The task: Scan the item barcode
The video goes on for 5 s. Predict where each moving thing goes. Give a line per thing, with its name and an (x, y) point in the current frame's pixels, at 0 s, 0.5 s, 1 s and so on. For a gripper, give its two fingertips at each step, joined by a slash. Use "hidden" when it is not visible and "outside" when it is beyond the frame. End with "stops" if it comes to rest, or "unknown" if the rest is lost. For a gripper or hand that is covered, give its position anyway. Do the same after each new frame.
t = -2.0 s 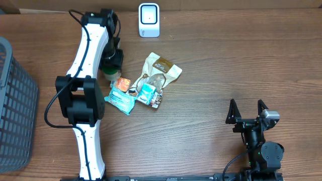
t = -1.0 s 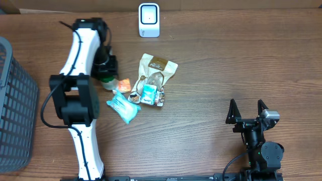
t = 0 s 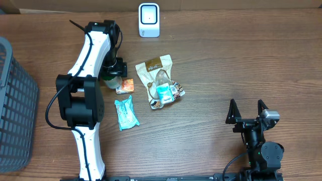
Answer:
robot's left gripper: (101, 80)/(121, 79) (95, 71)/(118, 70) (106, 65)/(119, 64) (132, 69)/(135, 69) (153, 77)/(154, 77) (157, 88)/(161, 88) (157, 85)/(161, 85) (138, 68)/(149, 68) (93, 64)/(119, 60) stops
robot's right gripper: (232, 101)/(258, 101) (232, 101)/(258, 101) (232, 101)/(258, 101) (232, 101)/(258, 101) (235, 100)/(261, 101) (236, 100)/(262, 101) (236, 100)/(262, 101) (234, 100)/(260, 101) (216, 108)/(239, 99) (208, 90)/(225, 84) (186, 83)/(195, 86)

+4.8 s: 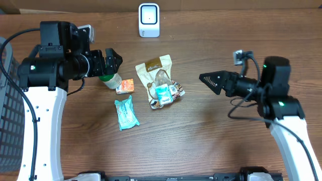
small teal tissue pack: (164, 95) (164, 95) (164, 95) (167, 94) (172, 99) (176, 110) stops
robot's right gripper: (200, 78)/(210, 77) (171, 94)/(181, 97) (167, 99)/(176, 102) (170, 99)/(170, 100) (180, 92)/(180, 92) (183, 109)/(184, 106) (170, 110)/(185, 95) (173, 113)/(183, 117) (173, 113)/(183, 120) (172, 109)/(180, 115) (174, 114)/(175, 115)

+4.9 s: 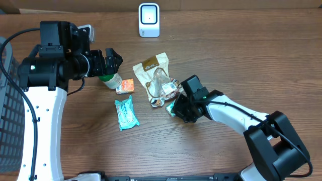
small teal tissue pack: (175, 108) (184, 107) (190, 106) (190, 106) (190, 106) (190, 105) (179, 82) (165, 56) (170, 51) (172, 39) (173, 29)
robot's right gripper: (173, 112)/(176, 114) (189, 112)/(193, 112) (196, 105)/(214, 112) (191, 109)/(202, 114) (190, 113)/(198, 116) (193, 113)/(193, 113) (180, 90)/(180, 90) (167, 66)/(167, 66) (171, 64)/(171, 64) (160, 85)/(160, 85) (173, 22)/(173, 22)

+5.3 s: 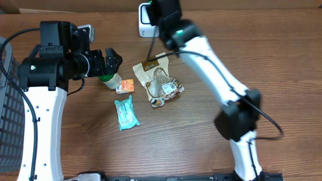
small teal tissue pack: hidden (150, 8) (149, 10) (151, 9) (152, 8) (152, 8) hidden (240, 88) stops
robot's left gripper: (92, 64)/(118, 60) (92, 64)/(118, 60) (92, 64)/(118, 60) (64, 65)/(94, 61) (31, 76)/(62, 65) stops
robot's right gripper: outside (158, 12)/(158, 12) (158, 14)/(158, 14) (160, 13)/(160, 13) (163, 10)/(163, 10) (166, 12)/(166, 12) (236, 43)/(236, 43) (233, 84)/(240, 87) (213, 66)/(224, 71) (148, 78)/(157, 79) (159, 95)/(169, 95)

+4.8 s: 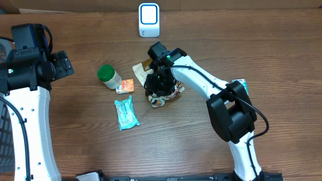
beige and brown snack pouch: (157, 79) (169, 79) (176, 78) (176, 78) (176, 78) (176, 78) (179, 77) (182, 77) (183, 78) (187, 79) (192, 81)
robot's left gripper: (29, 77)/(61, 66) (29, 77)/(61, 66) (29, 77)/(61, 66) (29, 77)/(61, 66) (87, 58)/(95, 56) (170, 74)/(170, 74) (170, 86)/(170, 86) (173, 85)/(173, 85) (173, 85)/(173, 85) (173, 85)/(173, 85) (161, 84)/(161, 84)
robot's right gripper: (147, 95)/(157, 95) (185, 81)/(197, 81) (183, 58)/(196, 60) (190, 79)/(203, 81) (194, 71)/(205, 75) (194, 72)/(205, 76) (193, 72)/(205, 76) (190, 76)/(199, 79) (178, 81)/(185, 83) (181, 84)/(184, 85) (192, 87)/(192, 87)

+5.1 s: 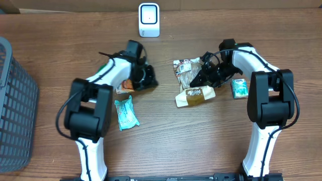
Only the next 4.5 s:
beige and brown snack pouch: (193, 82) (194, 59) (188, 50) (163, 24) (163, 7) (161, 10) (157, 17) (164, 17) (199, 27) (227, 34)
robot's left gripper: (153, 85)/(153, 85) (87, 49)/(98, 44) (49, 66)/(78, 52) stops
robot's right gripper: (192, 85)/(193, 85) (194, 64)/(195, 64) (187, 62)/(188, 62) (165, 30)/(166, 29) outside (165, 13)/(165, 12) (166, 17)/(166, 17) (169, 16)/(169, 15) (178, 24)/(179, 23) (237, 57)/(238, 57)

